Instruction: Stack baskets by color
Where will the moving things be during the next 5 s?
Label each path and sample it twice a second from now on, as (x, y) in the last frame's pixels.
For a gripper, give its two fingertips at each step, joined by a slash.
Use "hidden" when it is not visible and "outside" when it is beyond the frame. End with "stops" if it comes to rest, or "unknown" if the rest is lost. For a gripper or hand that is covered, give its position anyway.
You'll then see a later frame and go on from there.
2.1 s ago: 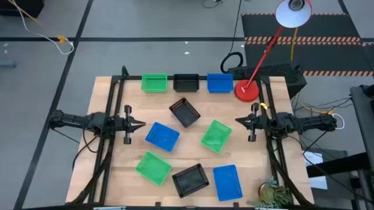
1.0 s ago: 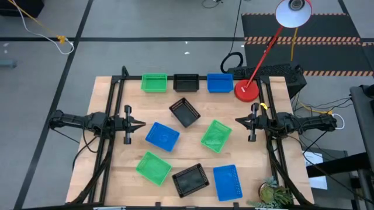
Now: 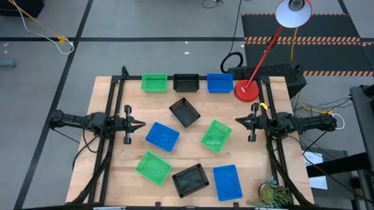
robot's left gripper: (146, 124)/(146, 125) (146, 124)/(146, 125) (146, 124)/(146, 125) (146, 124)/(146, 125) (146, 124)/(146, 125) (146, 124)/(146, 125) (146, 124)/(146, 125) (146, 124)/(146, 125) (145, 123)/(145, 124) (144, 121)/(144, 123) (134, 110)/(134, 111)
robot's right gripper: (235, 121)/(235, 121) (235, 121)/(235, 121) (235, 121)/(235, 121) (235, 121)/(235, 121) (237, 119)/(237, 119) (239, 114)/(239, 114) (239, 110)/(239, 110) (239, 107)/(239, 107) (236, 108)/(236, 108) (236, 108)/(236, 108) (232, 114)/(232, 114)

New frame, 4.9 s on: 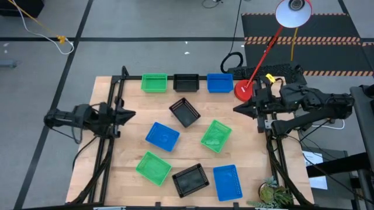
blue plastic basket: (227, 183) (227, 183) (227, 183) (227, 183) (227, 183) (227, 183) (226, 181) (228, 180) (231, 174) (228, 166) (224, 157)
robot's left gripper: (136, 112)/(136, 113) (140, 117)/(140, 119) (166, 145)/(165, 147) (171, 147)/(171, 148) (171, 147)/(171, 148) (171, 147)/(170, 148) (171, 146)/(170, 148) (172, 145)/(171, 147) (176, 140)/(176, 142) (182, 141)/(181, 142) (192, 144)/(189, 152)
robot's right gripper: (234, 110)/(234, 110) (224, 131)/(224, 131) (223, 148)/(223, 148) (225, 177)/(225, 177) (232, 206)/(231, 202) (232, 204)/(230, 195) (233, 199)/(232, 195) (238, 197)/(238, 197) (244, 184)/(244, 184) (244, 178)/(244, 178) (239, 167)/(239, 167)

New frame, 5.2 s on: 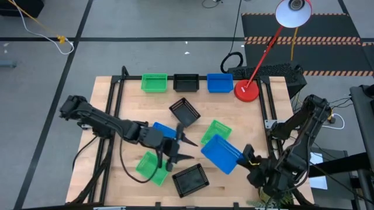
blue plastic basket: (222, 154) (220, 150) (219, 148) (218, 147) (215, 134) (211, 121) (206, 113) (207, 117) (207, 121) (208, 121) (209, 115)
robot's left gripper: (198, 147)/(195, 158) (206, 146)/(203, 155) (202, 148)/(199, 156) (203, 143)/(201, 149) (200, 142)/(200, 143) (198, 125)/(198, 126) (195, 123)/(194, 124) (196, 129)/(196, 129) (195, 131)/(195, 131) (197, 130)/(196, 131) (196, 128)/(196, 132)
robot's right gripper: (237, 161)/(237, 161) (234, 155)/(234, 155) (234, 155)/(234, 155) (233, 155)/(233, 155) (228, 156)/(228, 154) (214, 144)/(216, 136) (204, 130)/(206, 125) (206, 129)/(206, 127) (204, 132)/(204, 131) (205, 132)/(205, 130) (206, 129)/(206, 129)

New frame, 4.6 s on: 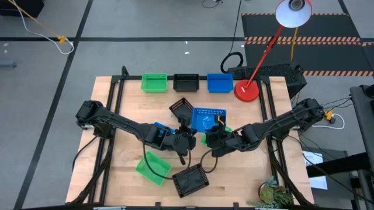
blue plastic basket: (209, 120) (209, 114) (210, 103) (212, 83) (216, 72) (219, 74) (220, 77) (220, 79) (220, 81) stops
robot's left gripper: (197, 130)/(197, 131) (195, 126)/(195, 132) (177, 119)/(178, 125) (166, 115)/(167, 120) (167, 116)/(168, 121) (169, 114)/(170, 120) (173, 113)/(174, 118) stops
robot's right gripper: (205, 130)/(205, 129) (206, 128)/(206, 128) (207, 113)/(207, 113) (210, 89)/(210, 89) (216, 77)/(216, 77) (218, 80)/(218, 80) (219, 83)/(219, 83) stops

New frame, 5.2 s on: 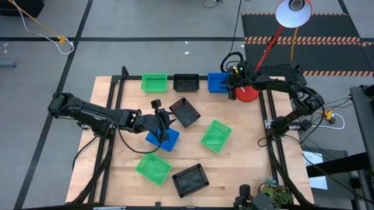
black plastic basket: (185, 112) (185, 112) (185, 112) (185, 112) (185, 112) (184, 110) (184, 108) (188, 94) (190, 75) (188, 73) (188, 78)
robot's left gripper: (175, 113)/(176, 119) (175, 115)/(177, 121) (176, 121)/(176, 127) (178, 119)/(177, 125) (176, 112)/(174, 117) (177, 113)/(174, 117) (177, 114)/(176, 115) (181, 101)/(181, 101) (183, 81)/(183, 82) (183, 81)/(183, 81) (183, 86)/(183, 87)
robot's right gripper: (219, 86)/(219, 82) (215, 87)/(215, 83) (218, 124)/(217, 120) (219, 138)/(218, 134) (219, 138)/(218, 134) (219, 138)/(218, 134) (219, 138)/(218, 134) (219, 137)/(218, 132) (218, 136)/(218, 132) (218, 132)/(217, 130) (218, 131)/(218, 130)

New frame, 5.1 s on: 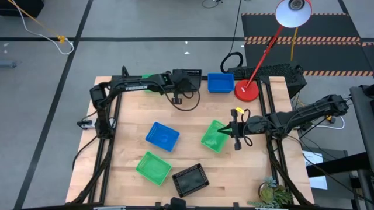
green plastic basket: (216, 136) (216, 136) (216, 136) (216, 136) (216, 136) (216, 136) (216, 134) (214, 129) (211, 117) (205, 114) (200, 116)
robot's left gripper: (183, 87)/(183, 87) (182, 86)/(181, 87) (182, 85)/(182, 87) (183, 81)/(184, 88) (180, 99)/(181, 106) (185, 111)/(185, 118) (185, 111)/(186, 118) (192, 111)/(192, 119) (195, 114)/(195, 125) (195, 118)/(196, 129) (195, 120)/(195, 129)
robot's right gripper: (218, 131)/(218, 130) (218, 131)/(218, 131) (218, 131)/(218, 131) (219, 132)/(219, 131) (226, 140)/(226, 139) (226, 143)/(225, 138) (224, 141)/(223, 137) (219, 137)/(219, 136) (212, 125)/(212, 125) (204, 123)/(204, 123) (200, 125)/(200, 125)

